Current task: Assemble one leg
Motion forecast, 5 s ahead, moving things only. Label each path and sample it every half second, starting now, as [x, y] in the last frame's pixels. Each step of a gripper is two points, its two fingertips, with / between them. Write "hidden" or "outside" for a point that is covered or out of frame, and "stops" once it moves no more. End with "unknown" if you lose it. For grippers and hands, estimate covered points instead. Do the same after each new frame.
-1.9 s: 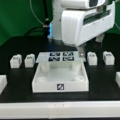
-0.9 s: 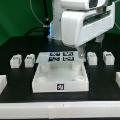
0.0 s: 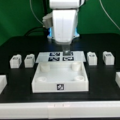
white square tabletop: [60, 76] [60, 76] [60, 76] [60, 77] [59, 78] [58, 80] [56, 81] [65, 82] [74, 83] [92, 88] [91, 89]
gripper: [69, 54]/[72, 46] [62, 56]/[65, 48] [62, 63]/[64, 55] [63, 71]/[65, 63] [61, 72]/[63, 65] [62, 69]/[62, 68] [62, 69]/[62, 68] [71, 70]/[71, 69] [75, 70]/[75, 70] [91, 74]/[90, 74] [92, 75]/[92, 75]

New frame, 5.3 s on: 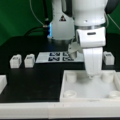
gripper: [92, 77]/[91, 73] [93, 80]/[91, 71] [91, 79]/[90, 69] [90, 57]/[96, 51] [100, 54]/[116, 50] [108, 52]/outside [106, 54]/outside [105, 56]/outside [105, 56]/outside [104, 60]/outside [105, 60]/[118, 59]

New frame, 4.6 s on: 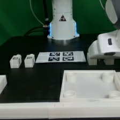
white table leg with tags: [109, 58] [109, 58] [109, 58] [108, 49] [108, 43] [111, 36] [107, 29] [101, 42] [105, 39] [112, 38] [113, 44]
gripper: [103, 60]/[119, 59] [106, 60]/[117, 59] [108, 60]/[115, 59] [109, 61]/[117, 60] [106, 42]/[115, 41] [110, 46]/[117, 44] [95, 40]/[104, 39] [98, 32]/[107, 31] [104, 22]/[114, 21] [106, 22]/[116, 21] [108, 31]/[119, 31]

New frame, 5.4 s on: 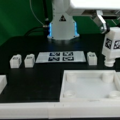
white table leg with tags: [113, 46] [119, 62] [111, 72] [118, 75] [119, 79] [117, 80] [115, 79] [115, 79] [115, 79] [115, 79] [116, 79]
gripper: [109, 32]/[119, 32] [114, 49]/outside [105, 59]/[116, 58] [114, 64]/outside [115, 67]/outside [113, 70]/outside [108, 71]/outside [107, 72]/outside [110, 64]/outside [111, 68]/outside [113, 70]/outside

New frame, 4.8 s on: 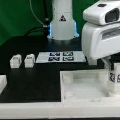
white square tabletop: [91, 89] [91, 89] [91, 89] [93, 87] [94, 89] [94, 89] stops
white table leg with tags: [116, 79] [116, 79] [117, 79] [118, 78] [119, 80] [119, 81] [119, 81] stops
gripper: [113, 69]/outside [110, 73]/outside [110, 76]/outside [114, 75]/outside [119, 75]/outside outside [113, 74]/outside [110, 78]/outside [116, 77]/outside [116, 76]/outside outside

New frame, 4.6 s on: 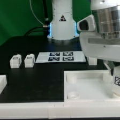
gripper: [118, 76]/outside [119, 75]/outside [111, 78]/outside [109, 81]/outside [115, 79]/outside [117, 78]/outside outside [113, 76]/outside [115, 79]/outside [117, 78]/outside [119, 77]/outside

